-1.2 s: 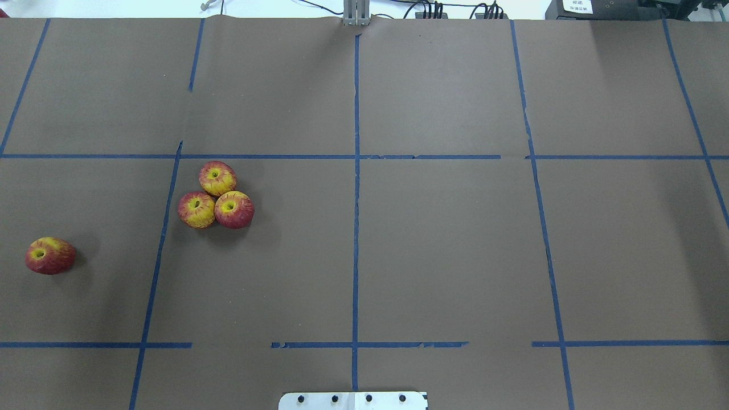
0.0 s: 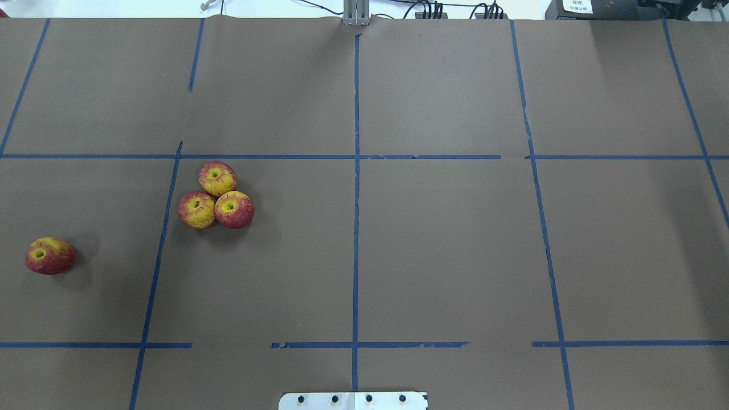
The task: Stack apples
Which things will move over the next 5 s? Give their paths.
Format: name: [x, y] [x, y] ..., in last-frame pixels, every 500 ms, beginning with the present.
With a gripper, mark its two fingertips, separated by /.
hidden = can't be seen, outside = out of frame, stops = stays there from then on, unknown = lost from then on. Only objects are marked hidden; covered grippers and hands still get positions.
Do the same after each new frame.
red-yellow apple: [50, 255] [50, 255] [50, 255] [50, 255] [53, 255] [67, 249] [128, 219] [176, 191] [196, 193] [206, 198] [205, 197]
robot's left gripper: outside [24, 211]/[62, 217] [26, 238]/[66, 243] [32, 253]/[71, 258] [37, 259]/[73, 264] [55, 253]/[84, 258] [118, 224]/[147, 224] [167, 194]/[198, 193] [184, 201]/[215, 201] [194, 204]/[225, 203] [194, 204]/[226, 203]

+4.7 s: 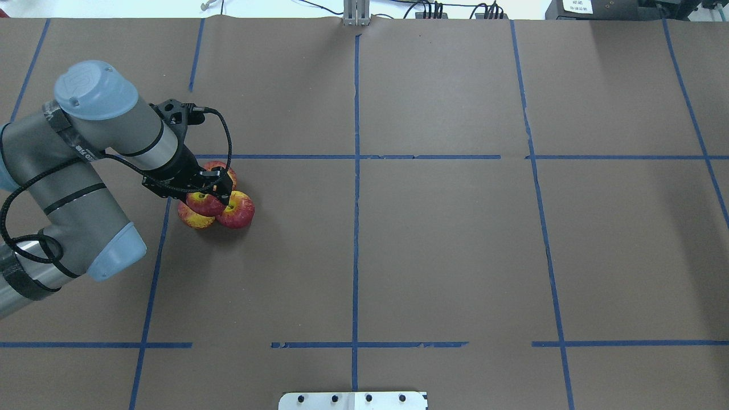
robot's left gripper: [194, 204]/[226, 203] [193, 203]/[224, 203] [189, 200]/[221, 199] [190, 198]/[222, 198] [184, 197]/[225, 196] [160, 174]/[205, 173] [46, 139]/[95, 145] outside outside outside outside

